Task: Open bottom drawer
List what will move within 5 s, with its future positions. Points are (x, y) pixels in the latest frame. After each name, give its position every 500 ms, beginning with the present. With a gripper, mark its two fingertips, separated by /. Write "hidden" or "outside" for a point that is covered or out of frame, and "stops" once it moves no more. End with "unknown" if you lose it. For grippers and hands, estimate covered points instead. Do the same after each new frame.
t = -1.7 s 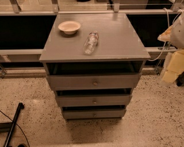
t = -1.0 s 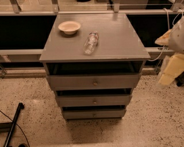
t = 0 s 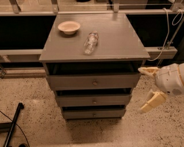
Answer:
robot gripper with yellow fingers: (138, 69)/(139, 112) (135, 80)/(133, 119) (131, 85)/(129, 120) (127, 86)/(126, 119) (120, 91)/(123, 122) (113, 97)/(120, 125) (113, 98)/(120, 127) (119, 101)/(125, 127) (122, 103)/(128, 129) (122, 105)/(128, 129) (120, 111)/(128, 134)

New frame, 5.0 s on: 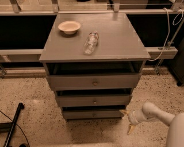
robot gripper with yellow fingers: (120, 111)/(128, 134) (116, 109)/(124, 131) (112, 107)/(120, 128) (110, 106)/(116, 126) (111, 107)/(115, 124) (112, 107)/(114, 123) (113, 110)/(115, 123) (113, 114)/(115, 125) (111, 111)/(118, 129) (111, 108)/(118, 128) (111, 106)/(116, 126)

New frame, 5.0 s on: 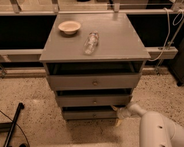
grey drawer with round knob: (94, 114) (94, 114) (94, 116) (94, 117) (94, 117) (94, 117) (94, 117) (94, 119) (95, 122) (95, 124) (95, 124)
robot gripper with yellow fingers: (111, 106)/(116, 126) (111, 107)/(113, 122) (111, 112)/(112, 122) (112, 115)/(113, 123) (112, 111)/(116, 128) (112, 109)/(117, 130) (113, 113)/(117, 131) (114, 118)/(116, 132) (115, 123)/(117, 133) (115, 125)/(119, 134) (113, 122)/(116, 129)

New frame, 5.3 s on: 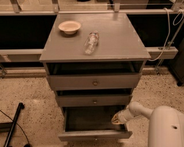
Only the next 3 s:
grey drawer with round knob: (95, 124) (95, 124) (95, 124) (95, 124) (95, 126) (95, 128) (95, 128)
robot gripper with yellow fingers: (112, 121)/(112, 123) (110, 120)/(111, 122) (108, 124)/(109, 126) (110, 128)/(111, 130) (112, 131)/(113, 133) (114, 134)/(115, 136) (116, 134)/(117, 136)

